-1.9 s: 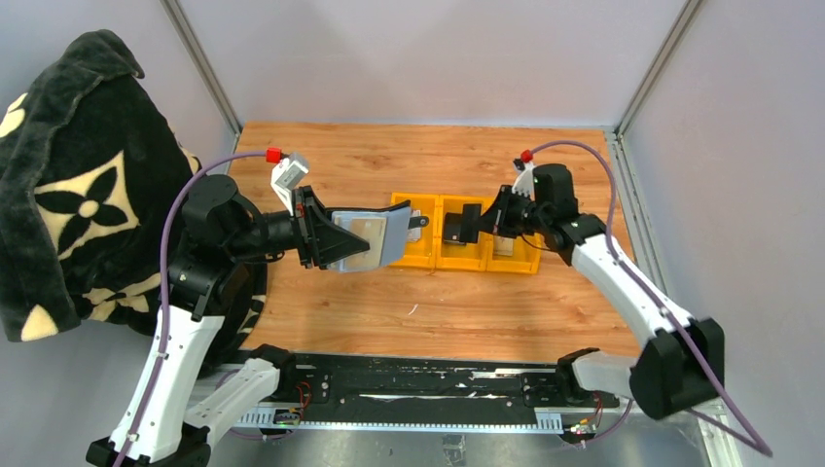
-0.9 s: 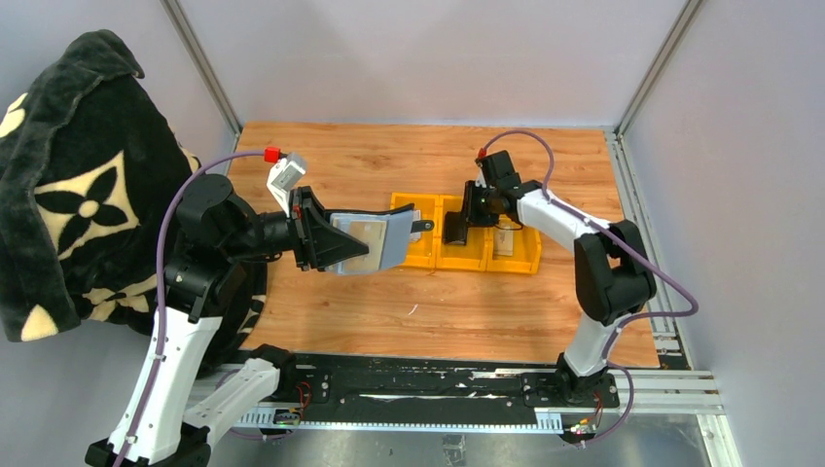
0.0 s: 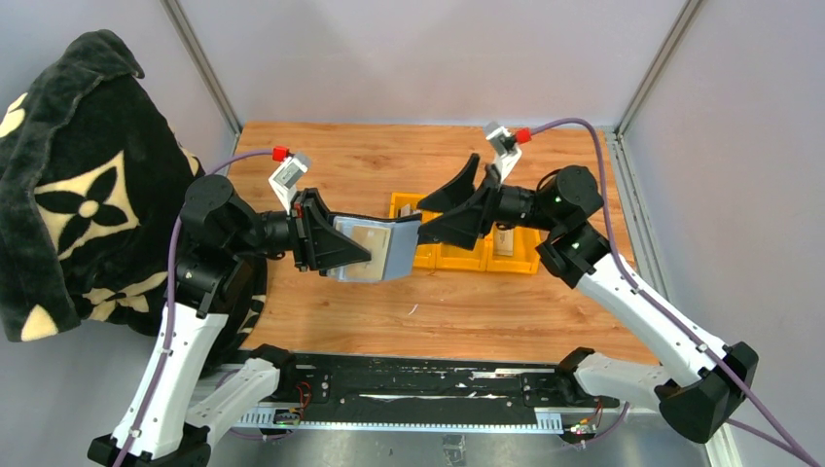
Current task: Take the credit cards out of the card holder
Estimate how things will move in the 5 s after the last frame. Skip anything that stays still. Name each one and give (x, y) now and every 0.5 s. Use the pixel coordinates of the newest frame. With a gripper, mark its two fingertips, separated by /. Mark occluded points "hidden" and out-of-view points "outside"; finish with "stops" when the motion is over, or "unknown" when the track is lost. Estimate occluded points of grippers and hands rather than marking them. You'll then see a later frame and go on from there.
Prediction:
gold card with black stripe: (367, 253) (366, 255) (362, 247) (369, 249) (373, 247) (374, 250) (373, 262) (398, 276) (408, 279) (395, 281) (400, 272)
robot's right gripper: (419, 226)/(417, 203) (398, 249)/(395, 239) (380, 236)/(381, 236) (387, 235)/(387, 234) (388, 235)/(388, 235) (390, 242)/(390, 241) (380, 253)/(380, 252) (388, 263)/(388, 262) (391, 267)/(391, 266) (403, 267)/(399, 241) (414, 244)/(413, 207)

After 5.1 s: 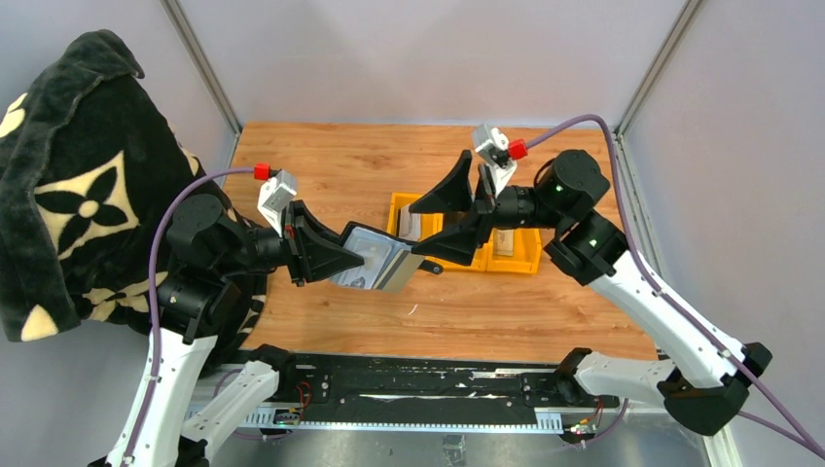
card holder with clear sleeves: (376, 258) (379, 263) (380, 264) (382, 255) (380, 239) (378, 233) (379, 231) (378, 231) (375, 233) (370, 236) (373, 243)
silver card: (363, 261) (362, 265) (361, 267) (365, 257) (369, 241) (369, 235) (369, 233) (369, 234) (368, 236) (364, 239) (374, 246)
gold card with black stripe: (401, 271) (404, 273) (404, 273) (405, 263) (403, 246) (399, 239) (400, 235) (399, 236) (398, 236) (396, 234) (402, 241)
robot's left gripper: (363, 251)/(364, 256) (365, 255)/(365, 260) (371, 255)/(371, 271) (373, 259)/(373, 261) (375, 236)/(376, 238) (376, 230)/(377, 232) (377, 229)/(378, 230) (377, 231)/(377, 232) (376, 231)/(376, 233) (378, 239)/(378, 244) (378, 245)/(378, 247)
robot's right gripper: (411, 245)/(409, 208) (380, 259)/(374, 243) (371, 250)/(371, 250) (371, 243)/(369, 230) (416, 227)/(416, 216) (391, 243)/(392, 239) (381, 245)/(380, 243) (390, 245)/(391, 239) (383, 237)/(383, 235) (380, 234)/(380, 234) (391, 243)/(391, 243)

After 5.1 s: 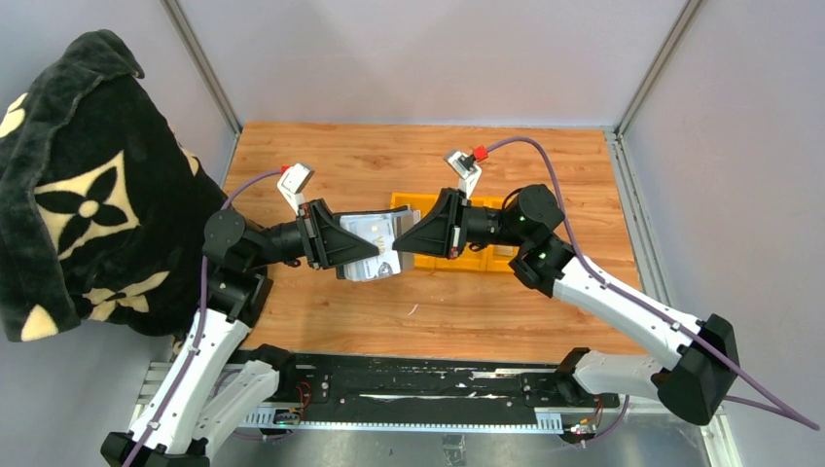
card holder with clear sleeves: (374, 244) (373, 242) (371, 240) (371, 239) (369, 240) (367, 242) (365, 242) (363, 237) (359, 230) (355, 227) (351, 224)
silver card: (375, 246) (382, 247) (410, 232) (456, 206) (431, 217) (414, 222) (413, 226) (412, 226) (412, 226) hidden hidden
gold card with black stripe: (404, 243) (404, 241) (402, 237) (402, 234) (399, 236) (397, 237) (395, 237) (393, 231) (392, 223) (388, 218) (385, 213)
robot's left gripper: (379, 245)/(378, 247) (379, 246)/(378, 247) (379, 244)/(379, 246) (377, 241)/(377, 243) (373, 243)/(374, 246) (370, 245)/(370, 248) (369, 245)/(370, 249) (368, 242)/(369, 246) (363, 233)/(363, 238) stops
robot's right gripper: (393, 243)/(393, 243) (393, 246)/(392, 242) (396, 241)/(396, 241) (460, 205)/(460, 205) (420, 217)/(420, 217) (412, 222)/(412, 222) (407, 214)/(418, 215) (401, 181)/(422, 181) (423, 222)/(417, 213) (398, 247)/(386, 231) (379, 240)/(368, 230)

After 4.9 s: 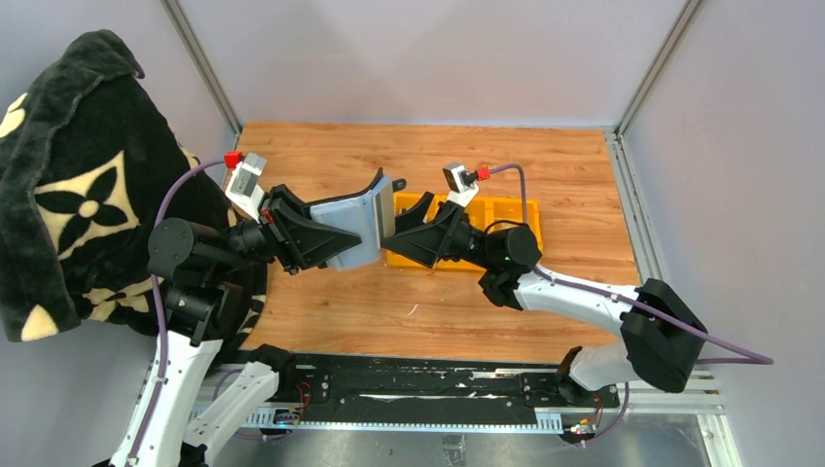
card holder with clear sleeves: (352, 224) (349, 225) (359, 225) (368, 233) (368, 260) (363, 267) (361, 262) (360, 255) (368, 269) (373, 277) (373, 277)
gold card with black stripe: (385, 213) hidden (391, 224) (389, 231) (372, 255) (361, 260) (363, 255) (364, 248) (365, 262) (365, 271) (362, 270)
robot's left gripper: (361, 228)/(361, 233) (360, 227)/(360, 232) (359, 225)/(359, 230) (345, 210)/(361, 239) (344, 214)/(357, 253) (363, 246)/(366, 265) (367, 259)/(368, 261) (364, 241)/(365, 242) (363, 236)/(367, 248) (372, 271)/(372, 275) (369, 271)/(369, 274)
robot's right gripper: (382, 240)/(371, 229) (382, 236)/(365, 227) (392, 243)/(378, 234) (386, 228)/(386, 227) (387, 269)/(387, 267) (375, 277)/(375, 274) (374, 280)/(375, 271) (381, 256)/(381, 252) (379, 254)/(379, 254) (379, 269)/(379, 269) (379, 279)/(377, 272)

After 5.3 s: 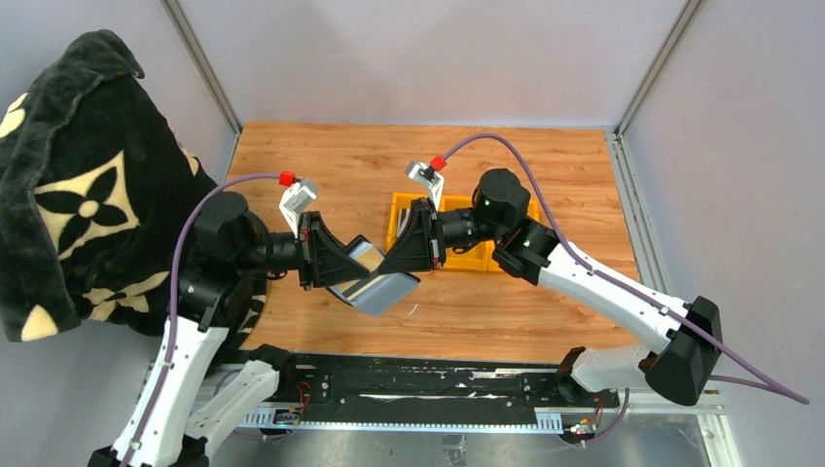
card holder with clear sleeves: (373, 276) (371, 271) (370, 263) (370, 245) (367, 231) (365, 227) (364, 229) (366, 232) (369, 236) stops
gold card with black stripe: (360, 270) (360, 267) (361, 263) (360, 245) (359, 231) (357, 227) (357, 228) (356, 232) (357, 238) stops
robot's left gripper: (370, 265)/(370, 268) (369, 253)/(372, 264) (371, 261)/(371, 262) (369, 236)/(369, 237) (369, 224)/(370, 225) (369, 217)/(369, 217) (366, 221)/(367, 222) (367, 225)/(369, 229) (372, 233)/(372, 234) (374, 237)/(374, 238) (370, 237)/(372, 241)
robot's right gripper: (378, 269)/(378, 268) (378, 262)/(378, 261) (378, 251)/(381, 242) (405, 234)/(407, 229) (378, 242)/(378, 238) (370, 232)/(369, 231) (369, 235)/(369, 234) (367, 236)/(367, 236) (374, 242)/(374, 242) (380, 242)/(379, 238) (371, 235)/(370, 234)

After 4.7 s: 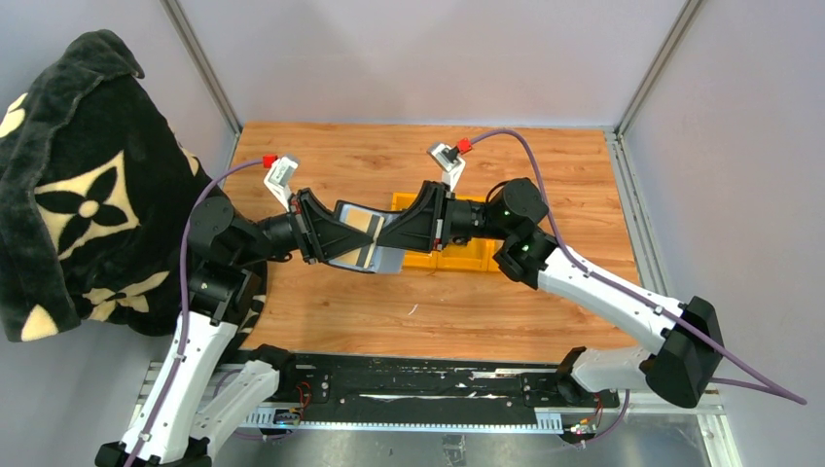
card holder with clear sleeves: (367, 237) (367, 242) (362, 245) (363, 246) (367, 246) (371, 246) (367, 243) (356, 229) (357, 244) (356, 248) (353, 250)
gold card with black stripe: (357, 239) (353, 244) (359, 249) (367, 253) (369, 253) (373, 255) (380, 252) (427, 228) (498, 222) (510, 233) (507, 236)
robot's left gripper: (372, 235)/(373, 237) (371, 243)/(372, 252) (371, 246)/(370, 253) (371, 244)/(370, 249) (371, 241)/(371, 242) (372, 241)/(372, 242) (370, 238)/(370, 239) (353, 222)/(354, 223) (350, 240)/(351, 242) (349, 244)/(350, 246) (341, 246)/(342, 248)
robot's right gripper: (376, 239)/(375, 236) (365, 230)/(365, 230) (375, 233)/(375, 233) (383, 239)/(382, 238) (385, 245)/(385, 245) (392, 248)/(392, 248) (393, 245)/(393, 245) (442, 216)/(442, 216) (506, 215)/(506, 215) (514, 226)/(514, 226) (501, 226)/(502, 226)

